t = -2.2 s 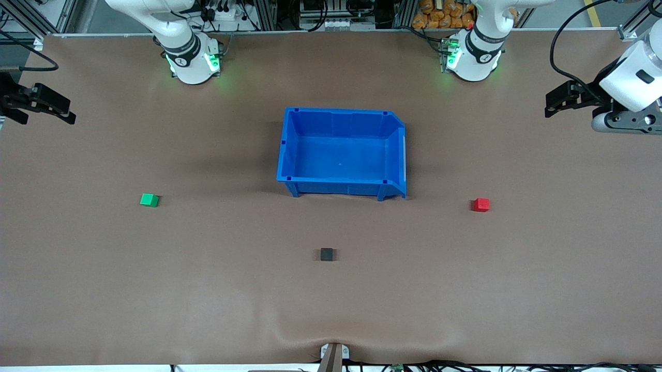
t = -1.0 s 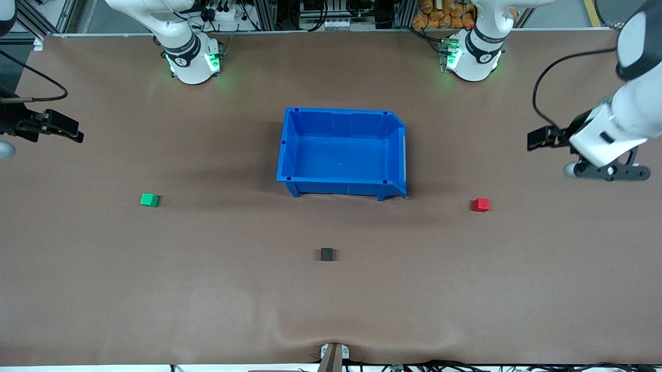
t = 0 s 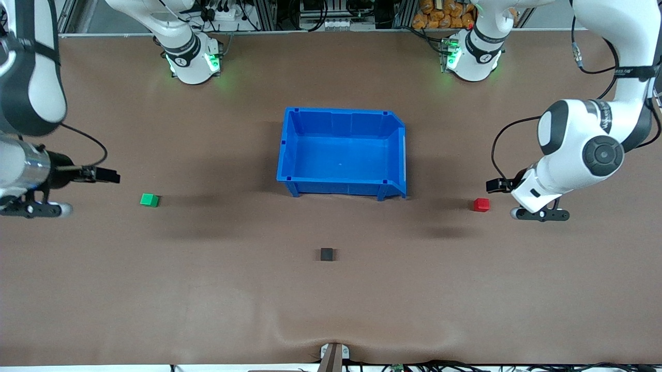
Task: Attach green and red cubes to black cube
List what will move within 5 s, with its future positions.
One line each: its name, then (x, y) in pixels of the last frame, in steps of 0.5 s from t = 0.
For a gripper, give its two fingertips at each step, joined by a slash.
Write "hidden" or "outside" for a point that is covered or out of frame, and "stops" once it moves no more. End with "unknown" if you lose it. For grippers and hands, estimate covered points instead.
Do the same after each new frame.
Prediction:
green cube: (150, 199) (150, 199) (150, 199) (150, 199) (150, 199) (150, 199) (151, 201) (155, 204) (169, 212) (189, 218) (214, 224)
red cube: (481, 205) (481, 205) (481, 205) (481, 205) (481, 205) (481, 205) (479, 214) (475, 226) (460, 240) (427, 245) (391, 248)
robot's left gripper: (491, 193)/(522, 194) (483, 198)/(512, 199) (475, 205)/(503, 206) (471, 207)/(498, 209) (470, 207)/(496, 209) (473, 208)/(484, 209) (470, 217)/(481, 214) (476, 233)/(486, 226) (463, 246)/(470, 236) (427, 251)/(430, 238) (393, 255)/(392, 242)
robot's right gripper: (84, 178)/(118, 179) (104, 195)/(134, 197) (113, 204)/(140, 208) (124, 207)/(149, 211) (136, 202)/(157, 205) (140, 202)/(155, 204) (142, 203)/(153, 205) (146, 203)/(156, 207) (162, 211)/(171, 219) (185, 215)/(192, 224) (207, 220)/(212, 232)

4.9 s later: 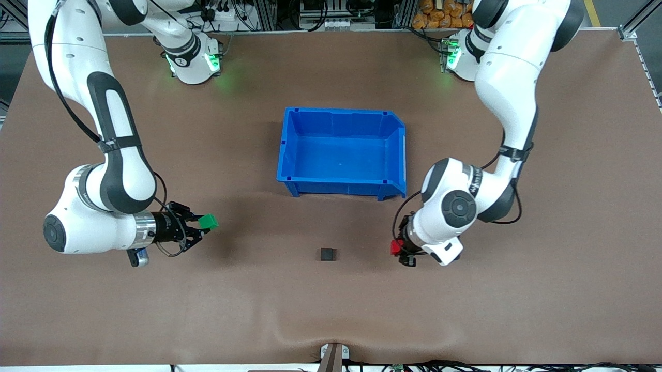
green cube: (208, 222) (232, 229) (253, 236) (274, 242) (295, 248) (306, 250) (314, 251) stops
red cube: (397, 247) (371, 252) (359, 252) (350, 253) (340, 253) stops
robot's left gripper: (400, 252)/(400, 239) (371, 257)/(370, 245) (352, 256)/(352, 244) (344, 254)/(344, 242) (342, 259)/(342, 246) (342, 265)/(343, 243) (348, 263)/(353, 240) (384, 269)/(390, 243) (455, 254)/(463, 228) (526, 231)/(535, 206) (535, 200)/(552, 179)
robot's right gripper: (203, 218)/(208, 229) (228, 225)/(231, 238) (252, 235)/(252, 248) (274, 244)/(273, 257) (293, 244)/(292, 256) (304, 247)/(302, 258) (314, 245)/(312, 256) (313, 240)/(309, 263) (296, 253)/(290, 281) (272, 264)/(263, 294) (251, 264)/(243, 295)

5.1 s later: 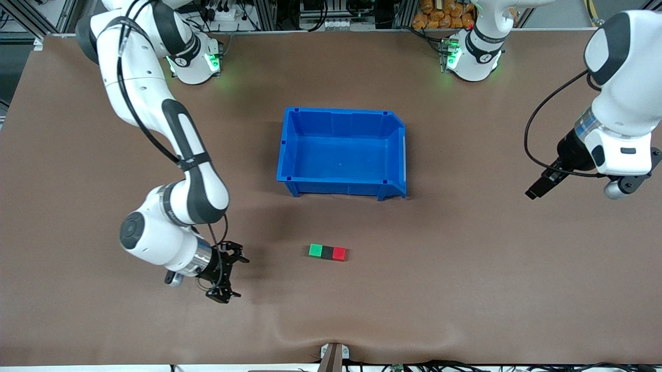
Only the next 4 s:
robot's left gripper: (535, 196)/(554, 177) (536, 170)/(566, 161) (554, 137)/(589, 138) (568, 122)/(607, 122) (560, 135)/(598, 136) (561, 141)/(599, 142) stops
robot's right gripper: (246, 263)/(238, 295) (218, 260)/(214, 293) (165, 243)/(166, 278) (109, 218)/(121, 246) (64, 174)/(92, 190) (37, 134)/(71, 146) (40, 122)/(78, 129) (37, 120)/(76, 122) (31, 121)/(71, 122)

